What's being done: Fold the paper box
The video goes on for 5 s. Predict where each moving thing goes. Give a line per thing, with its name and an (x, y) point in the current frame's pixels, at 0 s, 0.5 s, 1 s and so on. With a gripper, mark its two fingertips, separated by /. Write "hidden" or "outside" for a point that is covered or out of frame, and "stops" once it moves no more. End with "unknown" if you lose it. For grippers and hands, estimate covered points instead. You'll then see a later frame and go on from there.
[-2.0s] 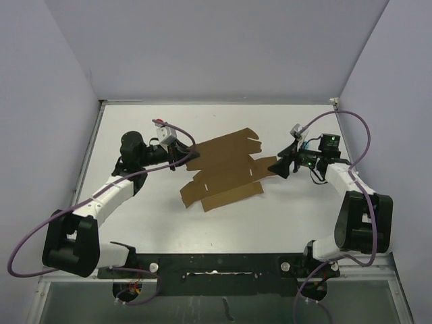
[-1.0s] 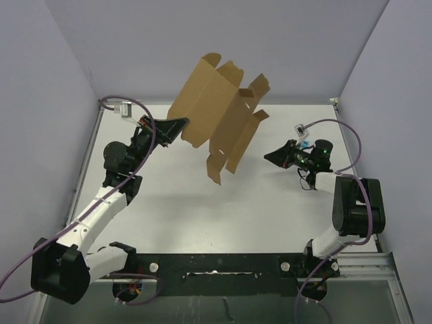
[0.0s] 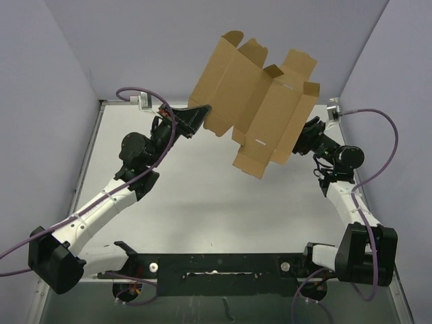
brown cardboard box: (257, 103) (241, 103) (246, 111) (238, 109) (246, 113) (254, 116) (251, 121) (239, 131) (220, 147) (216, 160) (219, 168)
robot's left gripper: (208, 104)/(209, 104) (194, 105)/(195, 105) (197, 109)/(197, 109) (192, 107)/(193, 107) (207, 116)/(207, 116) (212, 119)/(212, 119) (221, 127)/(221, 127) (203, 121)/(203, 121) (193, 146)/(193, 146) (187, 149)/(188, 149) (191, 152)/(191, 153)
robot's right gripper: (276, 133)/(277, 129) (267, 143)/(269, 134) (268, 141)/(269, 130) (264, 148)/(264, 134) (264, 140)/(265, 128) (267, 132)/(268, 131) (268, 134)/(268, 133) (264, 148)/(268, 140) (270, 158)/(280, 145) (264, 165)/(274, 152) (258, 163)/(268, 154)

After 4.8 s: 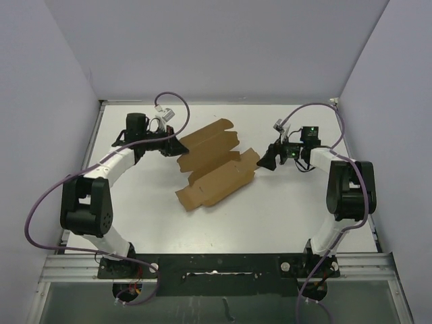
brown cardboard box: (217, 165) (222, 170) (223, 172) (224, 168) (224, 176) (225, 181) (229, 191) (227, 183) (223, 164) (217, 166) (213, 164)
robot's left gripper: (188, 150)/(189, 150) (196, 155)/(196, 155) (197, 156)/(197, 157) (198, 156)/(198, 157) (204, 165)/(204, 167) (206, 171)/(207, 172) (206, 173)/(207, 174) (202, 166)/(203, 167) (201, 163)/(202, 164) (199, 163)/(200, 165) (196, 161)/(197, 162)
robot's right gripper: (257, 163)/(267, 152) (259, 164)/(268, 158) (262, 159)/(262, 158) (262, 158)/(262, 157) (259, 169)/(260, 166) (261, 178)/(262, 167) (280, 169)/(282, 163) (277, 167)/(278, 166) (269, 161)/(270, 160) (266, 149)/(267, 148) (247, 148)/(248, 146)

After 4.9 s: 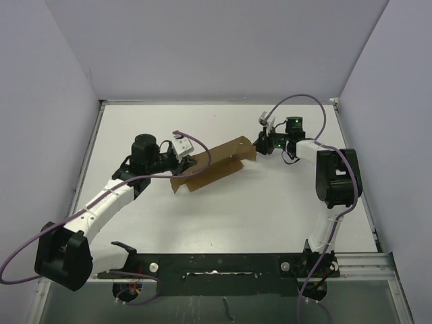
brown cardboard box: (213, 164) (213, 165) (211, 165) (211, 165) (210, 164) (209, 163) (208, 162) (208, 162) (207, 162) (211, 160) (220, 156)
robot's left gripper: (196, 161)/(197, 162) (195, 161)/(196, 162) (195, 161)/(196, 162) (196, 163)/(197, 164) (195, 163)/(196, 164) (195, 162)/(196, 163) (195, 162)/(196, 163) (196, 163)/(196, 164) (196, 163)/(197, 164) (194, 155)/(195, 157) (188, 145)/(196, 151)
robot's right gripper: (250, 147)/(252, 145) (244, 154)/(245, 150) (245, 161)/(247, 155) (242, 162)/(245, 153) (239, 163)/(242, 154) (234, 160)/(238, 150) (230, 161)/(235, 149) (227, 162)/(231, 153) (227, 158)/(229, 154) (228, 149)/(229, 148) (240, 151)/(241, 150)

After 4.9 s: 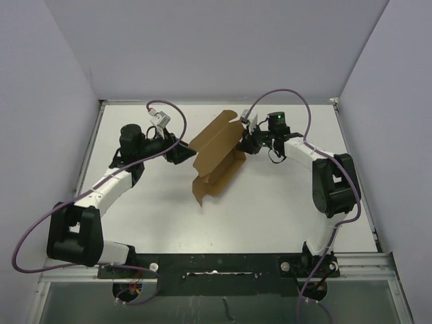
brown cardboard box: (219, 155) (231, 163) (230, 166) (230, 169) stops
robot's left gripper: (189, 145)/(195, 151) (192, 149)/(200, 152) (207, 155)/(210, 156) (207, 159)/(208, 159) stops
robot's right gripper: (238, 148)/(239, 146) (251, 157)/(252, 156) (251, 157)/(252, 156) (250, 161)/(251, 159) (249, 166)/(252, 163) (251, 165)/(252, 163) (254, 169)/(257, 165) (252, 170)/(256, 164) (251, 165)/(257, 157) (256, 159)/(262, 150) (249, 170)/(253, 164)

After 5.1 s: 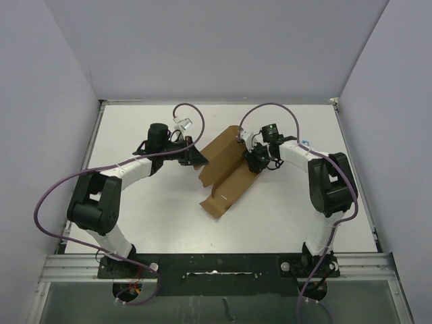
brown cardboard box: (227, 171) (227, 172) (228, 175) (229, 182) (229, 183) (229, 183) (227, 179) stops
robot's left gripper: (207, 161)/(208, 161) (208, 162)/(209, 162) (208, 163)/(209, 164) (211, 167)/(211, 167) (212, 169)/(212, 170) (213, 169)/(213, 170) (192, 159)/(201, 166) (183, 189)/(185, 189) (194, 185)/(195, 185) (200, 186)/(200, 187) (205, 187)/(206, 187)
robot's right gripper: (251, 169)/(253, 166) (250, 170)/(255, 163) (264, 154)/(276, 133) (264, 159)/(271, 140) (255, 169)/(259, 154) (254, 165)/(254, 164) stops

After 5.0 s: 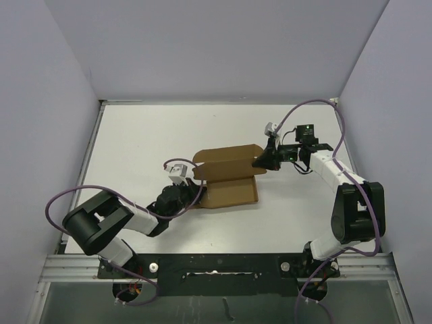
robot's left gripper: (205, 187)/(206, 187) (206, 182)/(207, 182) (207, 182)/(208, 182) (197, 183)/(199, 183) (192, 204)/(194, 204) (199, 206)/(202, 205) (208, 199)/(211, 199) (201, 194)/(204, 194) (174, 193)/(184, 191) (189, 195)/(190, 195) (196, 194)/(197, 194)

